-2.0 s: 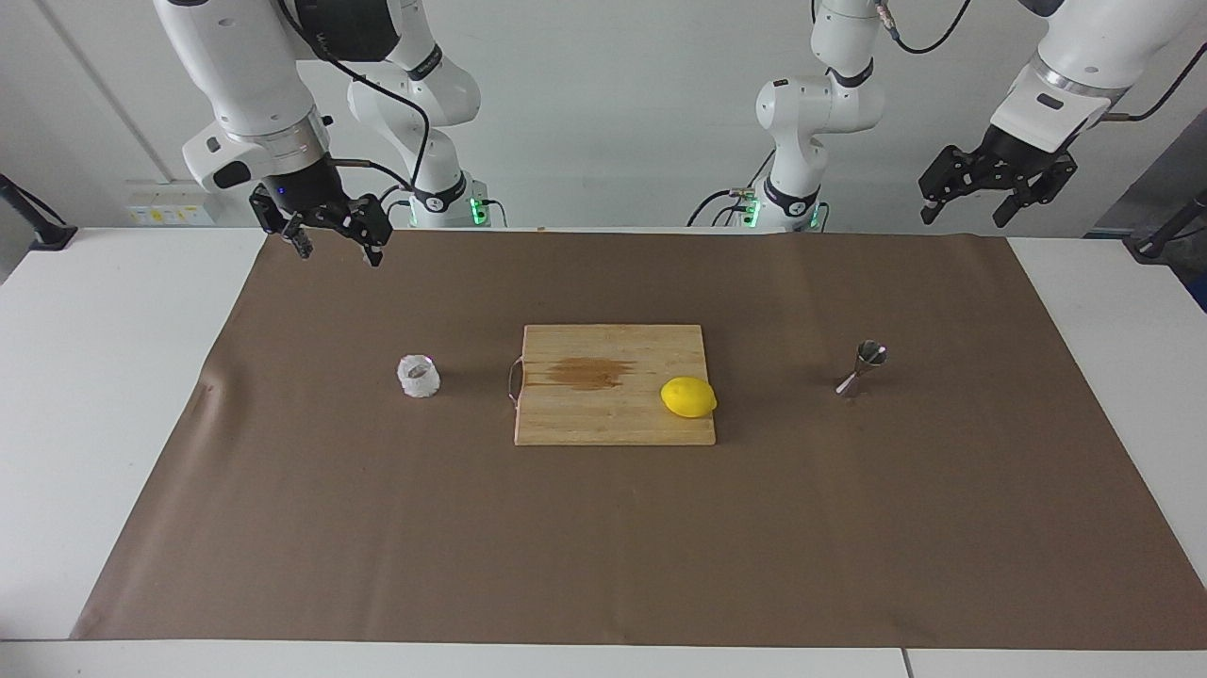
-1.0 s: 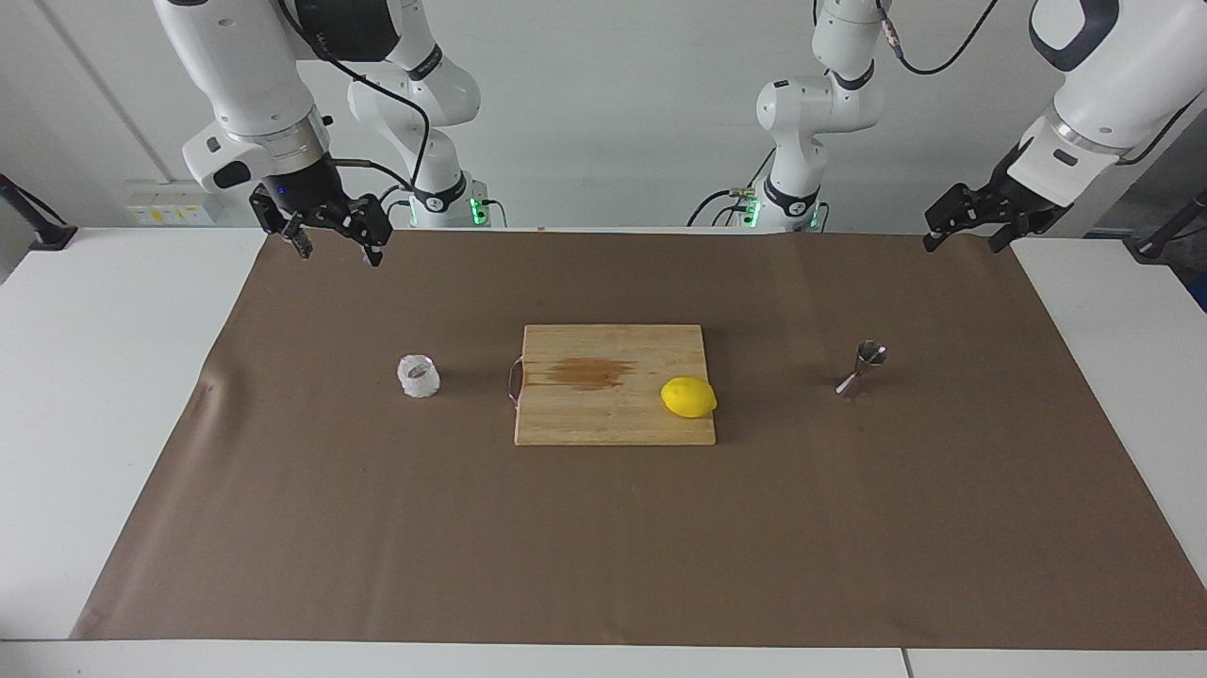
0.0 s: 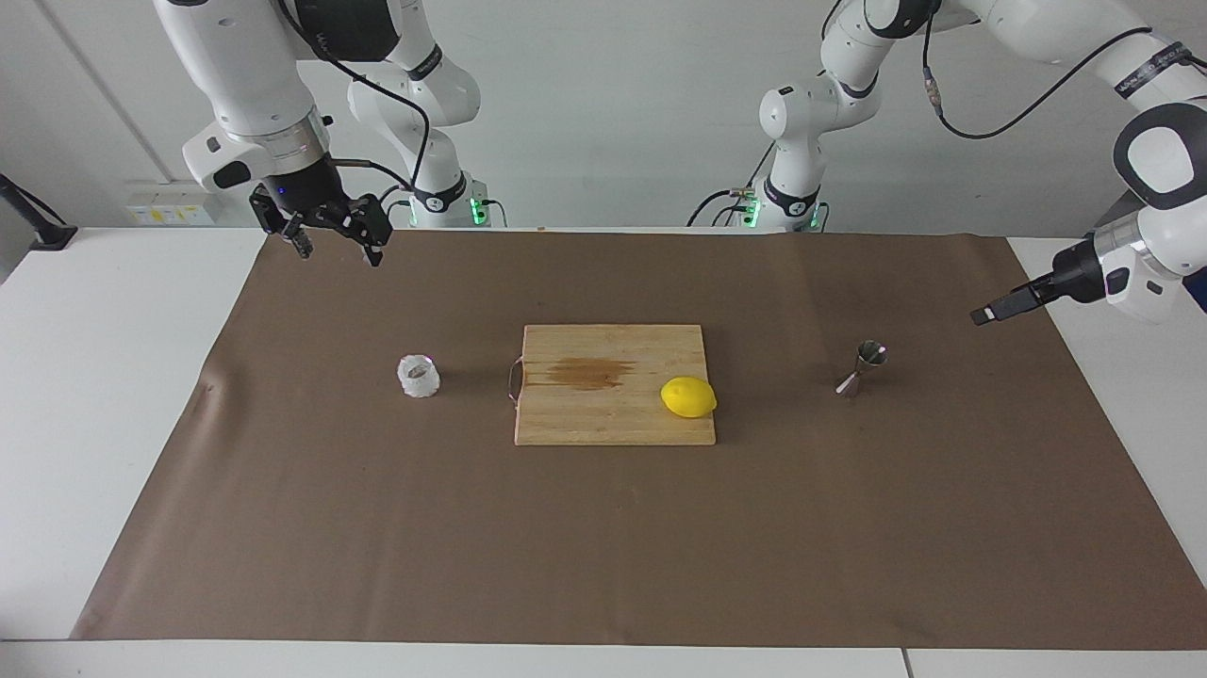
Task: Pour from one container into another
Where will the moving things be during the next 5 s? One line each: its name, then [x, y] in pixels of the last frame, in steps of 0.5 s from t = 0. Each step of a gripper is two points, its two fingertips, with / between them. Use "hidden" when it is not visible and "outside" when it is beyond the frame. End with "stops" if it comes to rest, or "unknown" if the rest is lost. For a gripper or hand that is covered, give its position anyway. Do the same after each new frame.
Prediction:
robot's left gripper: [978, 318]/[1012, 302] [961, 342]/[979, 311] [972, 340]/[965, 307] [953, 352]/[936, 315] [935, 359]/[915, 320] [912, 368]/[894, 329] [899, 378]/[879, 338] [895, 382]/[874, 340] [883, 381]/[862, 340] stops

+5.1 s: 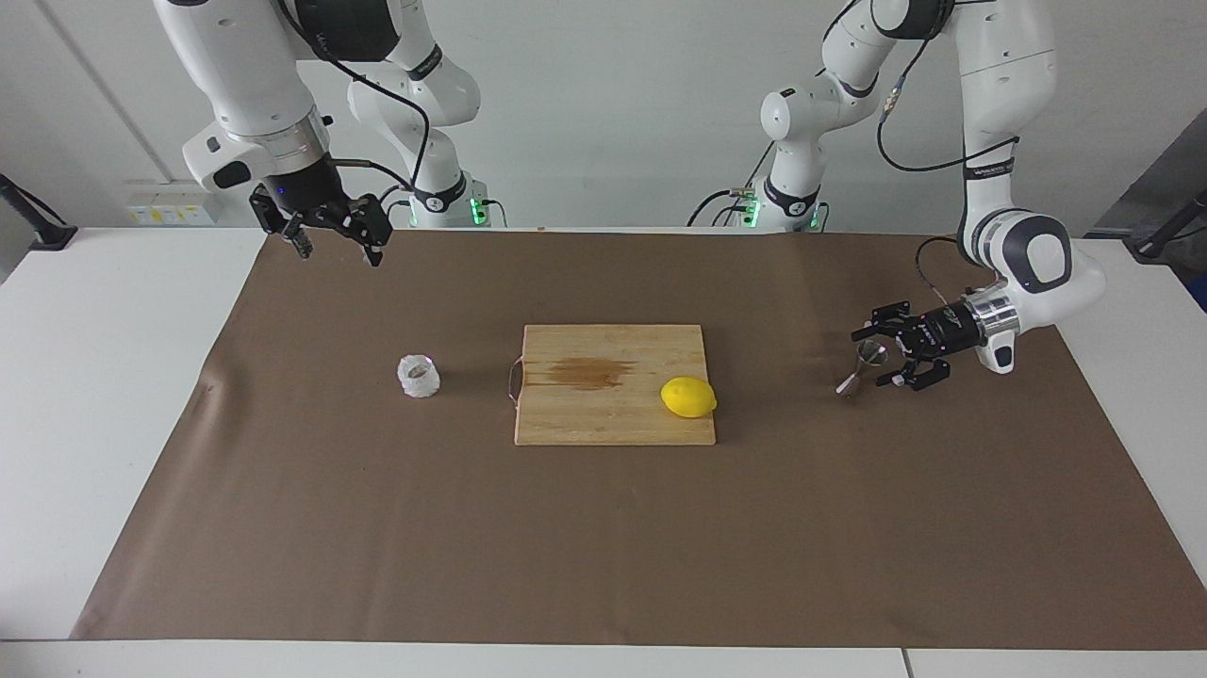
steel jigger: [860, 369] [860, 369] [860, 369] [860, 369] [860, 369] [860, 369] [862, 371] [864, 371] [869, 368] [860, 351] [821, 339]
robot's left gripper: [878, 382]/[855, 341] [879, 382]/[856, 341] [879, 383]/[856, 342] [871, 379]/[855, 348] [870, 378]/[855, 350] [871, 377]/[856, 351] [869, 376]/[857, 354] [870, 376]/[858, 354] [877, 377]/[864, 355] [873, 358]/[862, 335] [830, 340]/[823, 317]

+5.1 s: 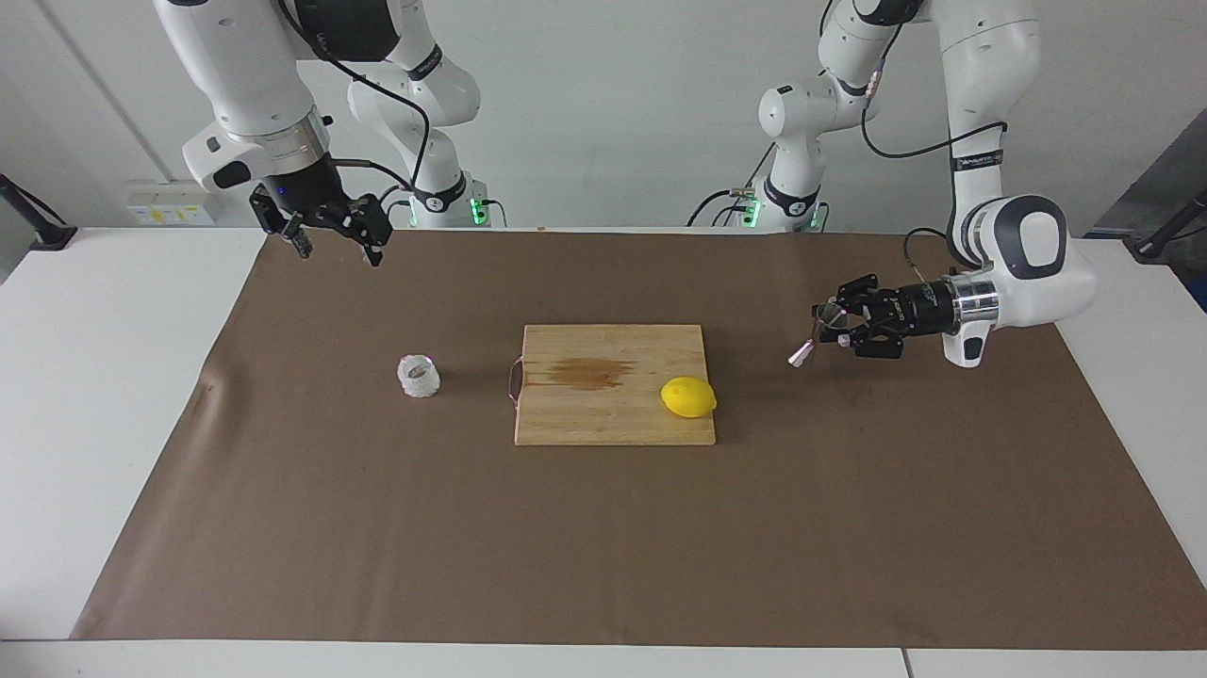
steel jigger: [817, 337] [771, 332] [719, 336] [678, 339] [657, 344] [640, 353] [627, 359] [617, 360] stops
robot's left gripper: [823, 338]/[816, 315] [774, 335]/[768, 310] [717, 341]/[711, 315] [671, 343]/[665, 318] [646, 352]/[638, 327] [634, 363]/[622, 340] [624, 368]/[611, 346] [617, 371]/[604, 348] stops

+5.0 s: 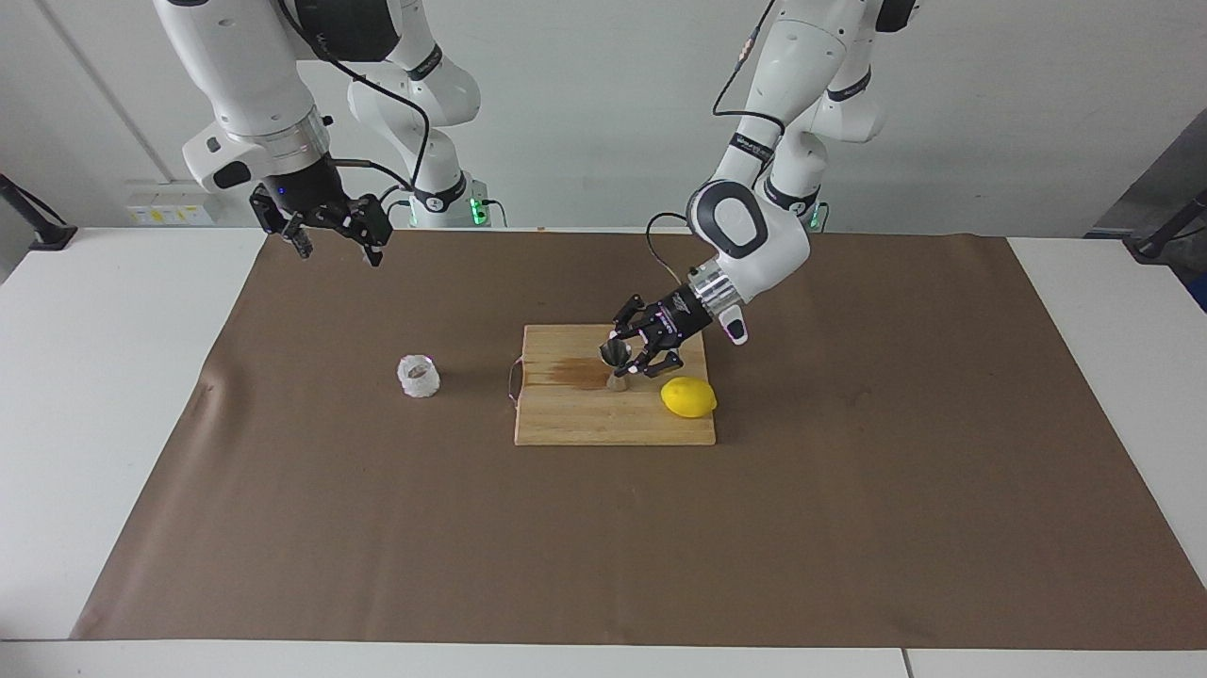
robot's left gripper: [615, 376]/[603, 355] [615, 376]/[603, 355] [615, 376]/[603, 355] [615, 377]/[603, 356] [617, 379]/[602, 353] [626, 384]/[602, 341] [625, 383]/[600, 340] [636, 377]/[609, 334] [640, 365]/[622, 318] [661, 356]/[654, 306] [699, 347]/[702, 299]
robot's right gripper: [310, 253]/[375, 260] [310, 253]/[375, 260] [310, 253]/[375, 260] [310, 253]/[375, 260] [310, 253]/[375, 260] [310, 253]/[375, 260] [310, 253]/[375, 260] [311, 253]/[377, 258] [311, 270]/[376, 253] [314, 301]/[368, 267] [326, 328]/[368, 288]

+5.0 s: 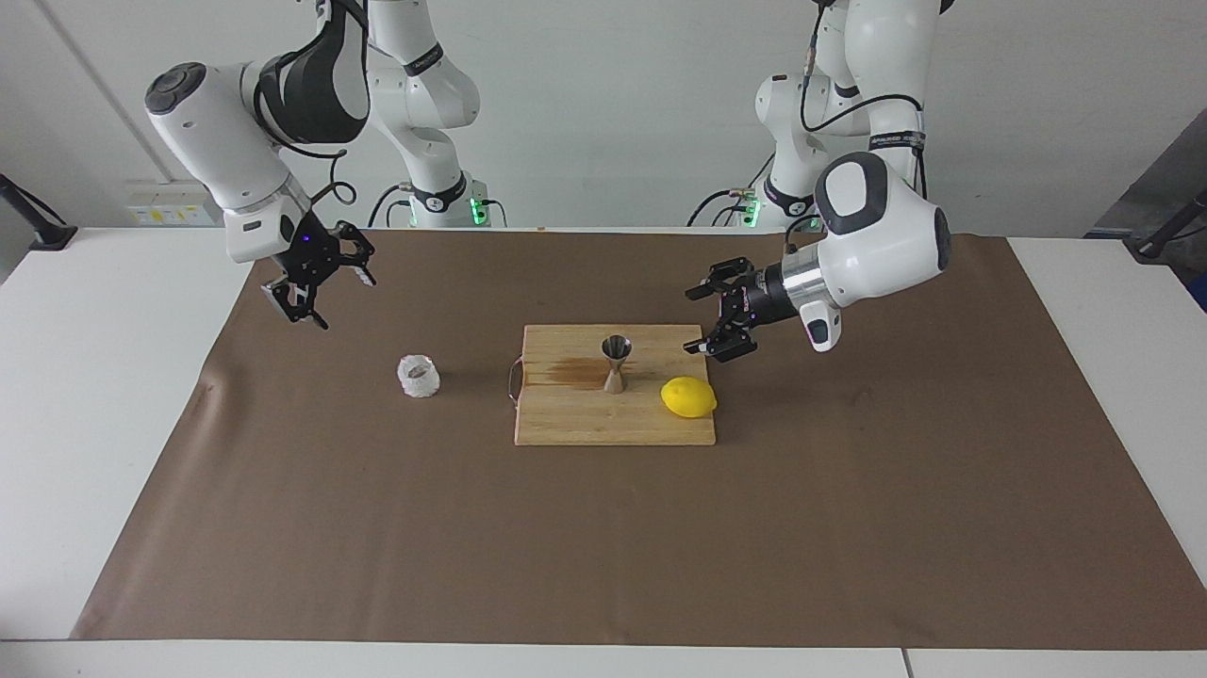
small clear glass: [419, 375] [419, 375] [419, 375] [419, 375] [419, 375] [419, 375] [421, 375] [425, 376] [436, 377] [470, 375] [508, 367]
robot's left gripper: [698, 347]/[700, 299] [767, 335]/[777, 286] [812, 315]/[835, 272] [823, 314]/[852, 275] [850, 306]/[900, 291] [879, 304]/[936, 293] [882, 296]/[941, 287] [891, 290]/[949, 282] [913, 262]/[973, 259] stops
robot's right gripper: [326, 328]/[368, 287] [337, 365]/[367, 322] [368, 383]/[390, 340] [392, 392]/[407, 350] [409, 400]/[420, 359] [414, 401]/[425, 359] [425, 396]/[431, 370] [425, 397]/[431, 375] [440, 401]/[446, 377] [470, 399]/[478, 374] [503, 394]/[512, 369]

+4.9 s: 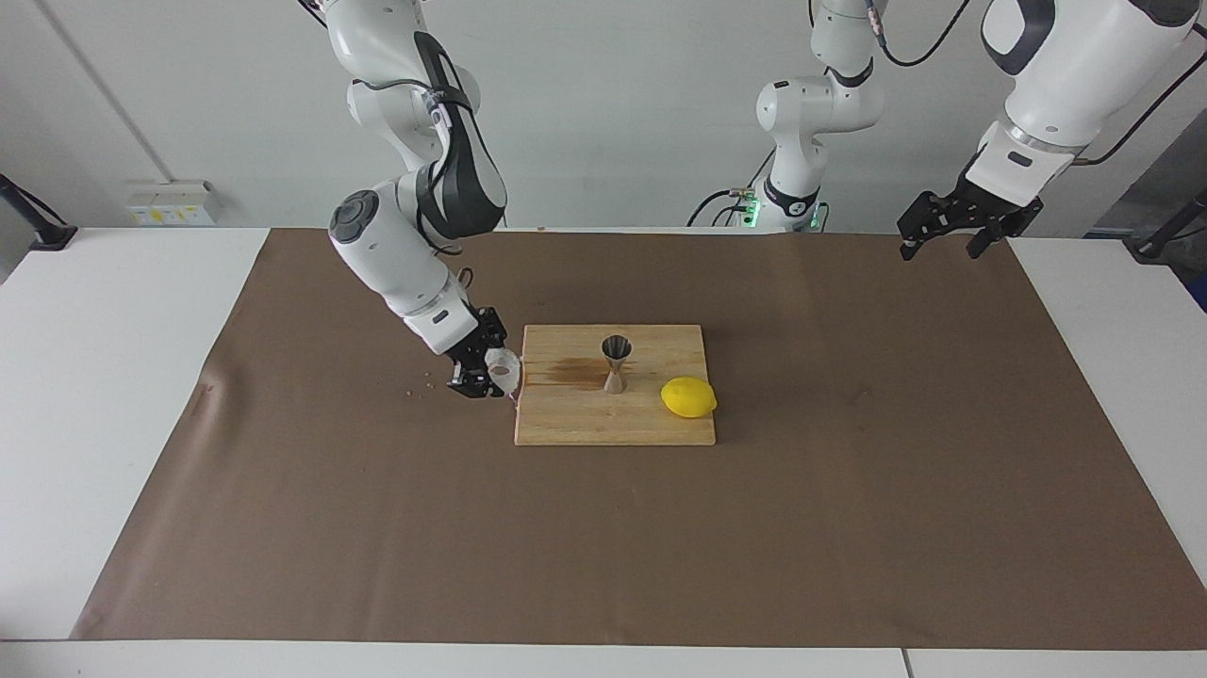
small clear glass: [502, 369] [537, 356] [551, 351] [581, 339] stops
robot's right gripper: [497, 395]/[506, 370] [531, 384]/[538, 359] [553, 366]/[561, 342] [566, 363]/[573, 340] [579, 357]/[581, 334] stops

